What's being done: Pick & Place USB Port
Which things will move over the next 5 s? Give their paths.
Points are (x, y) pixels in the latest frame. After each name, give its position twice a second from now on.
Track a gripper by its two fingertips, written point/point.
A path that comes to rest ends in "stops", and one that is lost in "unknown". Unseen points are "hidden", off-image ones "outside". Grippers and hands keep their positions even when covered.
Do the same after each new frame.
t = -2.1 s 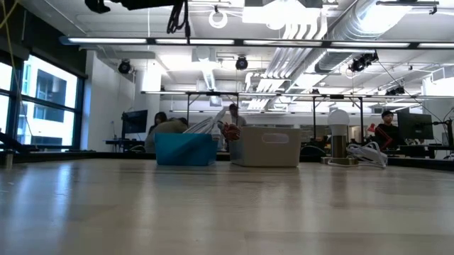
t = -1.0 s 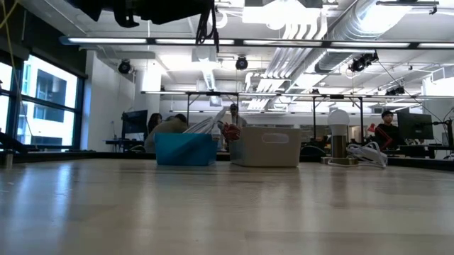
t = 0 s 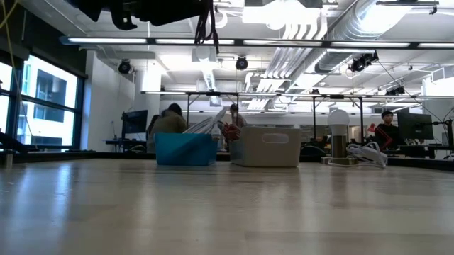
coiled dark USB cable: (209, 17) (211, 23) (213, 26) (228, 24) (251, 20) (270, 21) (270, 40) (272, 61) (269, 83) (268, 105) (280, 121)
robot's left gripper: (206, 10)/(206, 10) (211, 22)/(210, 23) (212, 22)/(212, 22) (214, 15)/(210, 15) (193, 46)/(181, 46) (172, 52)/(154, 53) (170, 56)/(152, 57) stops
robot's right gripper: outside outside outside outside outside outside (261, 18)/(261, 18) (265, 42)/(265, 42) (262, 68)/(262, 69) (254, 80)/(254, 81) (252, 76)/(254, 81)

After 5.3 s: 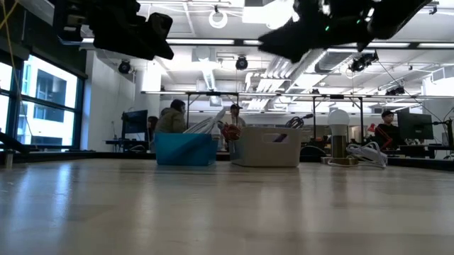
robot's left gripper: (170, 58)/(152, 59) (178, 50)/(162, 51) (185, 41)/(170, 41) (189, 38)/(176, 39) (189, 38)/(176, 39) (189, 38)/(176, 38) (189, 38)/(176, 38) (191, 35)/(179, 35) stops
robot's right gripper: (257, 45)/(257, 52) (316, 8)/(308, 20) (374, 8)/(355, 25) (374, 22)/(354, 38) (364, 42)/(346, 55) (363, 59)/(345, 70) (362, 82)/(346, 89) (356, 100)/(344, 104) (353, 102)/(344, 105) (349, 99)/(348, 99) (347, 84)/(347, 84)

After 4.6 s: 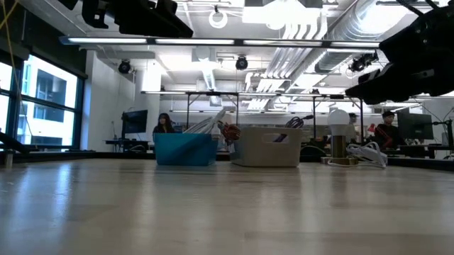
robot's left gripper: (191, 35)/(179, 35) (191, 35)/(179, 35) (190, 35)/(179, 36) (190, 36)/(178, 36) (190, 37)/(178, 37) (190, 36)/(178, 36) (190, 36)/(177, 37) (128, 23)/(127, 23) outside outside (88, 27)/(88, 27)
robot's right gripper: (347, 95)/(347, 95) (347, 84)/(347, 84) (349, 75)/(349, 75) (351, 68)/(351, 68) (360, 62)/(360, 62) stops

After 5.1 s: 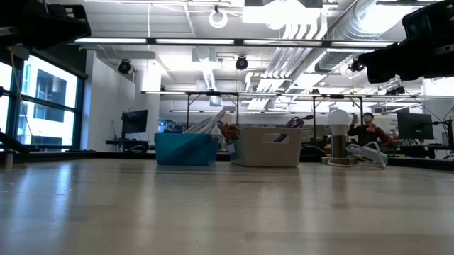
robot's left gripper: (88, 30)/(88, 30) (90, 48)/(90, 48) (90, 58)/(90, 58) (89, 60)/(89, 60) (102, 71)/(102, 71) (104, 72)/(104, 72) (105, 69)/(105, 70) stops

